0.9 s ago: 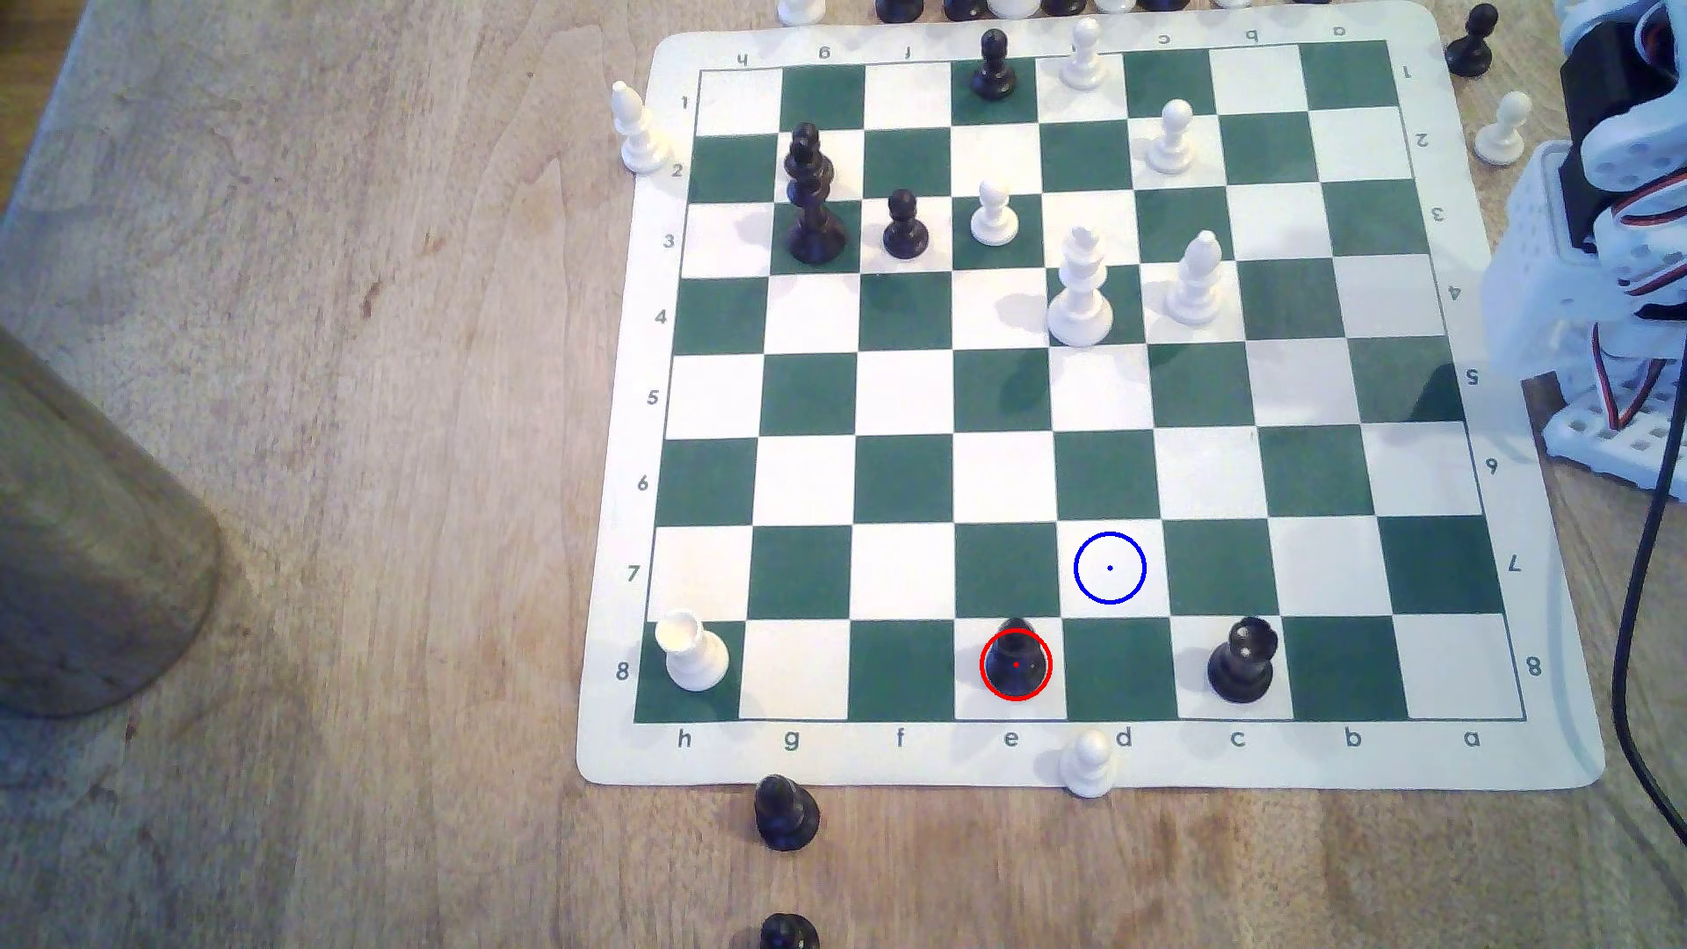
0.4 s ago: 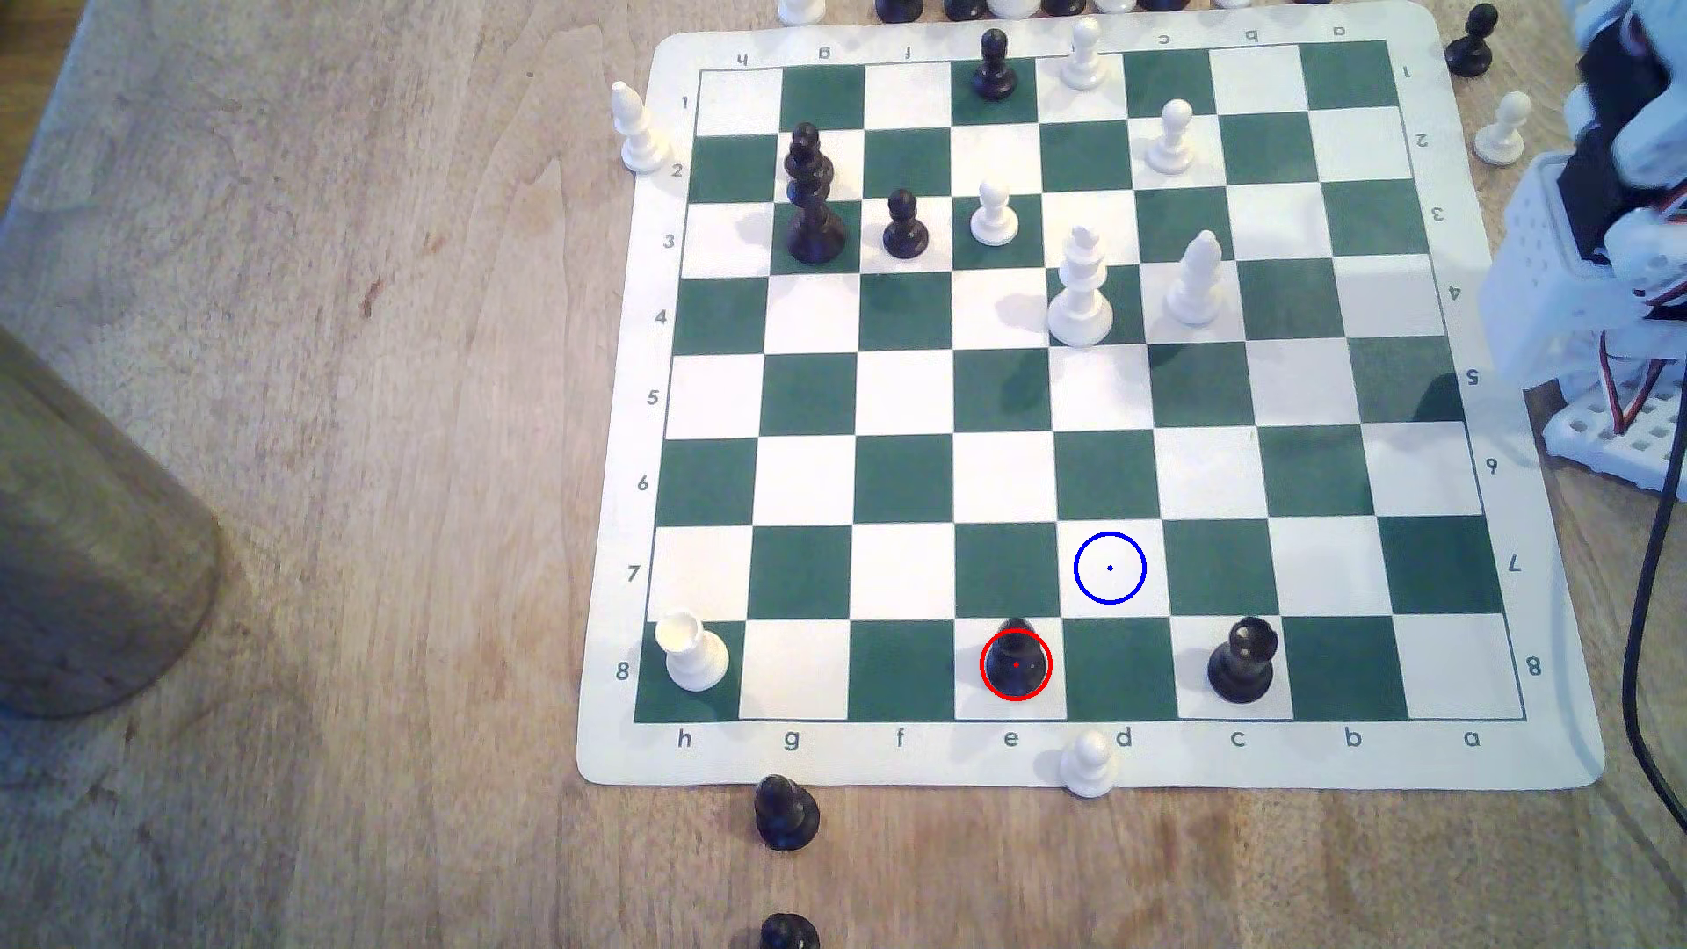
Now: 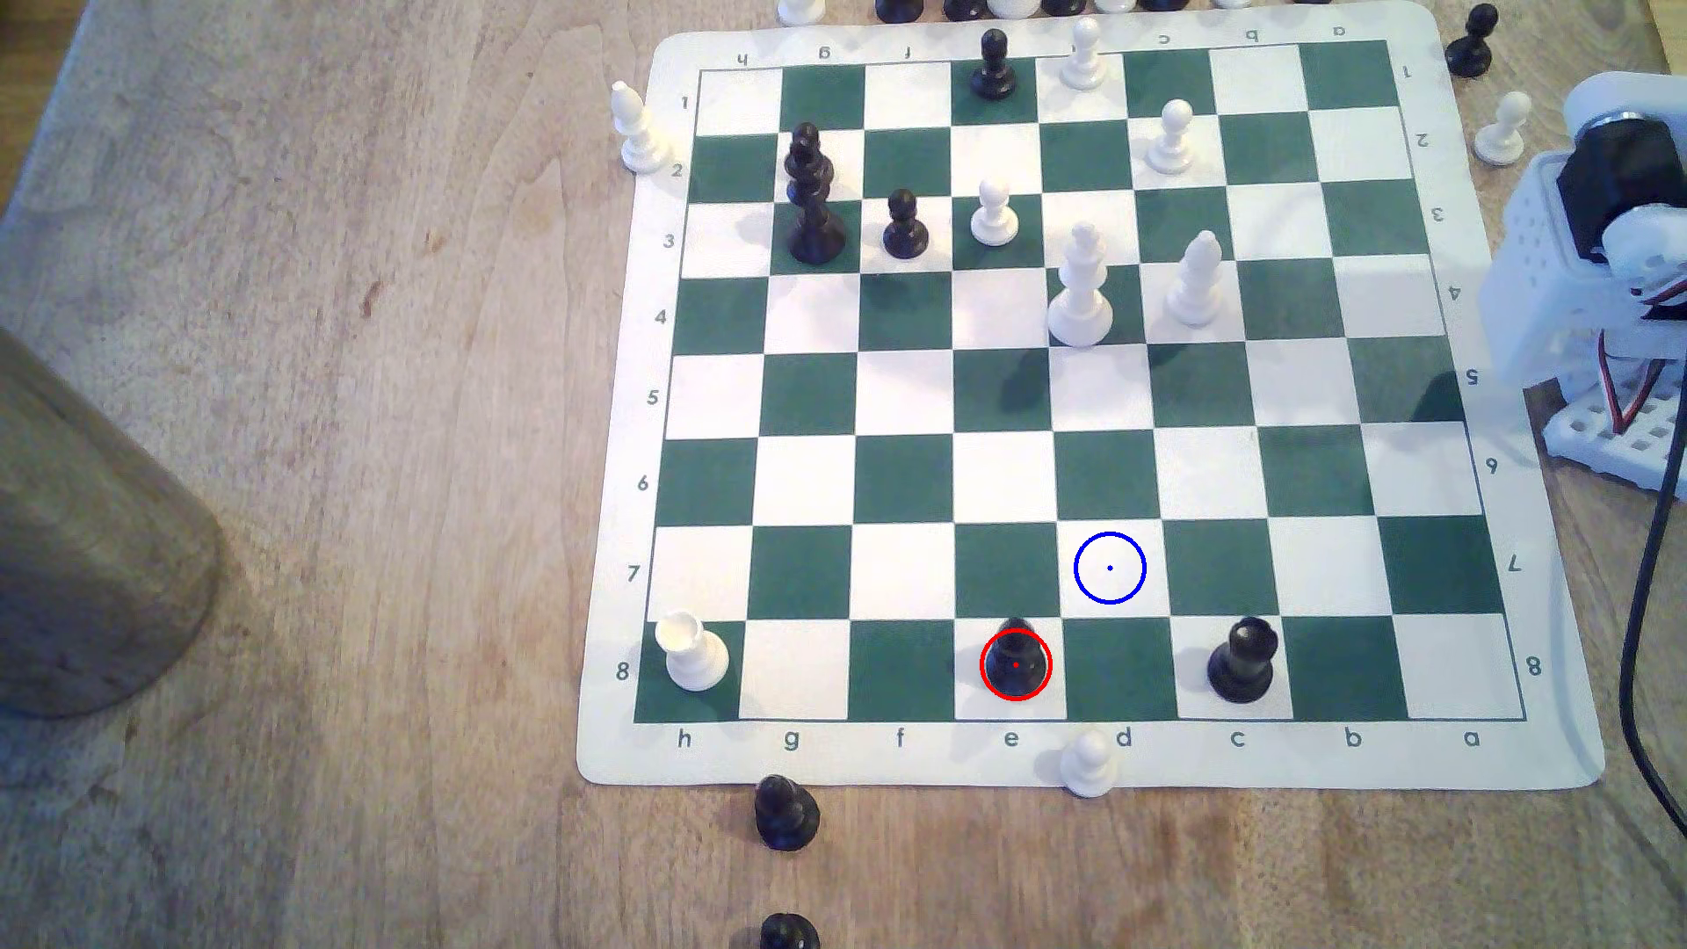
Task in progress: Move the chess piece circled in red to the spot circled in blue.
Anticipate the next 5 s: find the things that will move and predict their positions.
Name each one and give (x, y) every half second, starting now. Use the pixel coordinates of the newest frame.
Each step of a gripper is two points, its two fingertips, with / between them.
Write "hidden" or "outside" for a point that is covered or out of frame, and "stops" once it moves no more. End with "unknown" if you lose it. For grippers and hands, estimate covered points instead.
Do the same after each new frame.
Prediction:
black chess piece: (1015, 659) (1015, 659) (1015, 659) (1015, 659) (1015, 659) (1015, 659) (1015, 659) (1015, 659) (1012, 657) (1010, 609) (1070, 551)
gripper: outside outside (1211, 370)/(1235, 410) (1132, 521)/(1158, 564) (1079, 592)/(1101, 628) (1021, 636)/(1040, 673) (999, 636)/(1017, 674) (989, 643)/(1007, 680) (990, 647)/(1000, 669) (992, 599)/(1003, 622) (1058, 494)/(1068, 516)

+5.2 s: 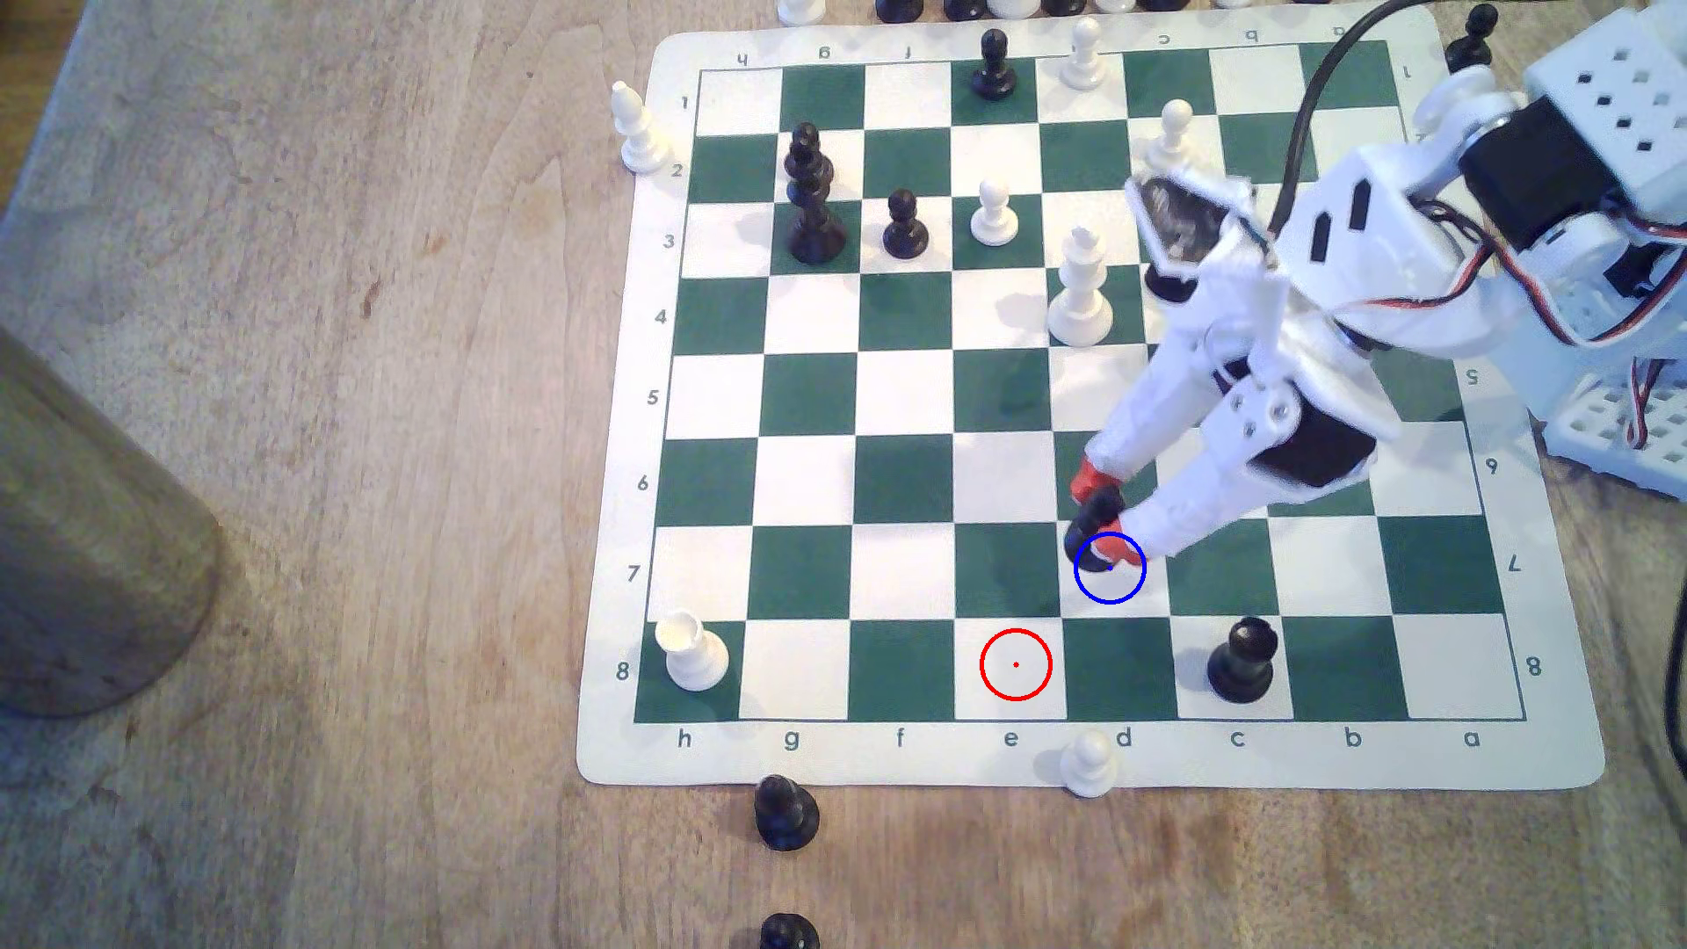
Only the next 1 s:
gripper: (1074, 512)/(1084, 534) (1081, 548)/(1091, 569) (1078, 556)/(1088, 577)

